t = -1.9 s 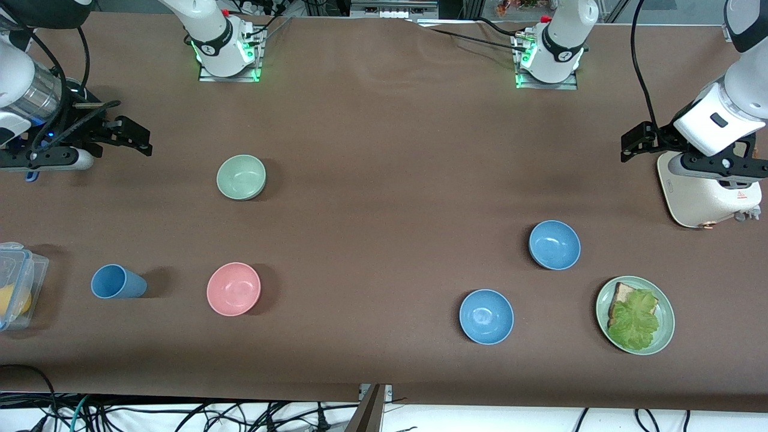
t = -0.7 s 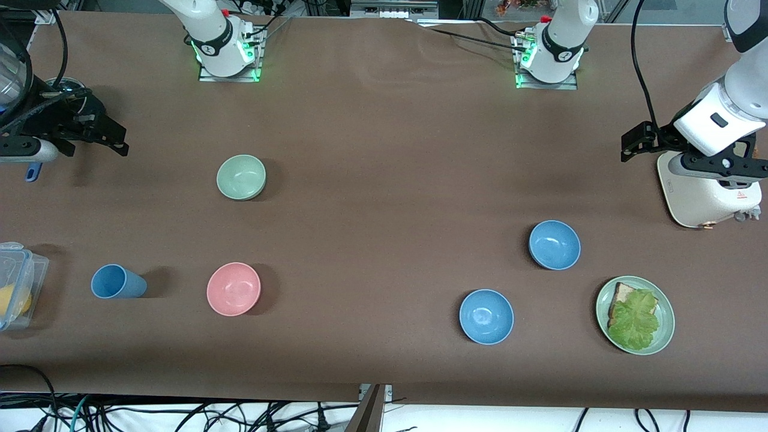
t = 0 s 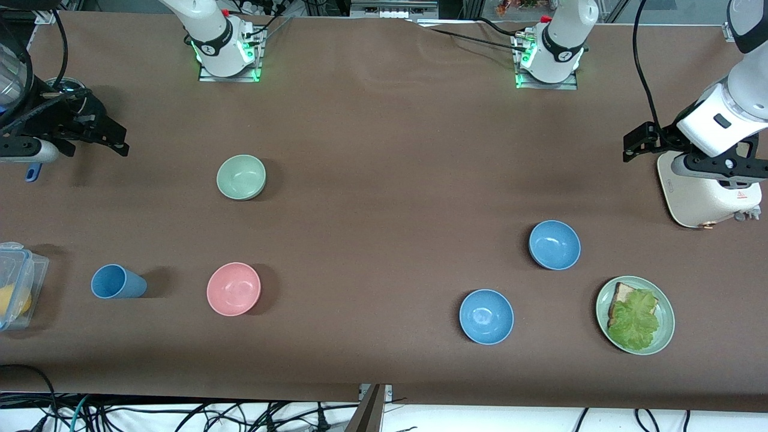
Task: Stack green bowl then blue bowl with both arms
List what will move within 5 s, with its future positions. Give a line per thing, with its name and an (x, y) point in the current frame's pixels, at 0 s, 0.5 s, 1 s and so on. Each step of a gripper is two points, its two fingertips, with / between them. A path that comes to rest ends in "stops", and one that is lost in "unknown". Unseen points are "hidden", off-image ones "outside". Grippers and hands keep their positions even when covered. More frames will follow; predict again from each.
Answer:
robot's right gripper: (76, 152)/(125, 152) (76, 152)/(124, 152) (73, 152)/(122, 152) (73, 152)/(122, 152) (73, 152)/(122, 152) (72, 152)/(121, 152) (77, 153)/(125, 152) (78, 154)/(126, 154) (78, 153)/(126, 153) (79, 153)/(127, 152) (97, 165)/(142, 165)

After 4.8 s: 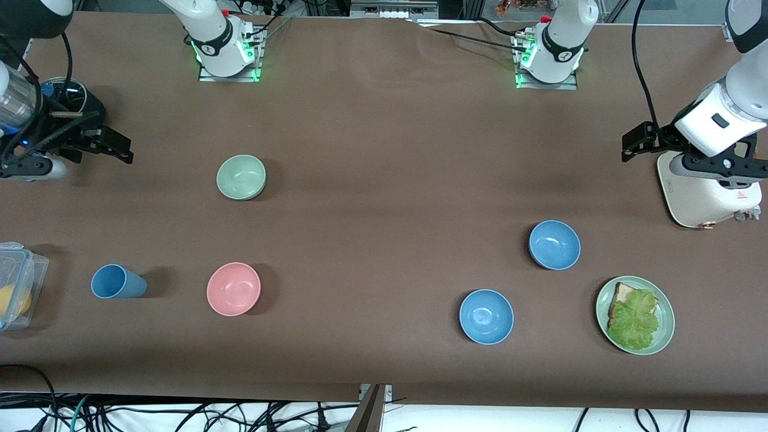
green bowl: (241, 178) (241, 178) (241, 178) (241, 178) (241, 178) (242, 178) (251, 185) (300, 200) (374, 215) (400, 221) (399, 223)
robot's left gripper: (625, 158)/(671, 163) (625, 158)/(671, 163) (624, 158)/(671, 163) (624, 158)/(671, 163) (624, 158)/(671, 163) (624, 158)/(671, 163) (624, 158)/(671, 163) (624, 158)/(671, 163) (624, 158)/(670, 163) (622, 159)/(668, 164) (615, 169)/(658, 173)
robot's right gripper: (83, 158)/(130, 159) (127, 181)/(169, 180) (182, 202)/(217, 200) (197, 187)/(229, 185) (206, 180)/(235, 178) (218, 179)/(231, 179) (223, 183)/(224, 183) (271, 202)/(272, 202) (365, 211)/(367, 212) (376, 217)/(379, 218) (353, 221)/(378, 227)

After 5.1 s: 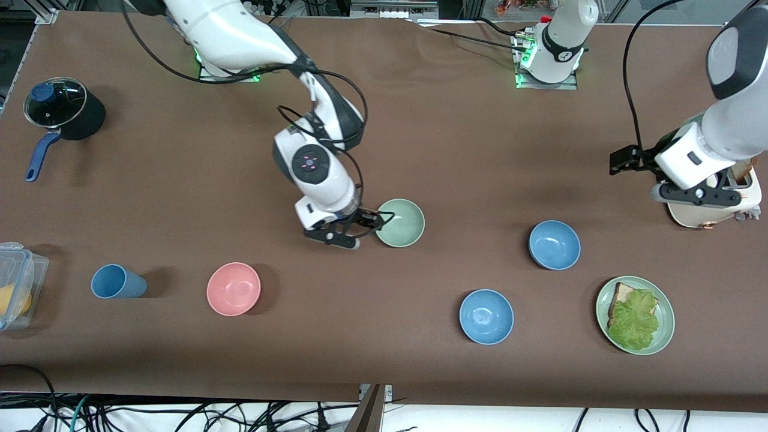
blue bowl: (554, 245) (554, 245) (554, 245) (554, 245) (549, 239) (504, 230) (441, 222) (404, 218) stops
robot's left gripper: (612, 171)/(655, 176) (584, 223)/(620, 229) (562, 248)/(593, 255) (565, 249)/(576, 252) (572, 248)/(573, 249) (528, 235)/(530, 236) (440, 216)/(442, 217) (422, 220)/(424, 220) (410, 218)/(417, 219) (407, 222)/(436, 226) (452, 229)/(488, 232)
robot's right gripper: (344, 221)/(372, 228) (224, 210)/(263, 211) (135, 166)/(176, 166) (113, 151)/(156, 152) (110, 154)/(154, 156) (97, 153)/(143, 155) stops

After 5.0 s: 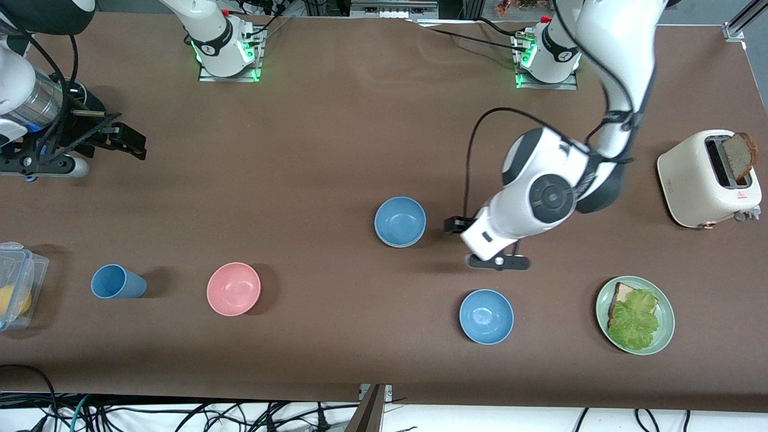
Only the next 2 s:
robot's left gripper: (450, 229)/(485, 231) (529, 204)/(571, 205) (611, 168)/(655, 169) (605, 159)/(649, 160) (610, 164)/(654, 164)

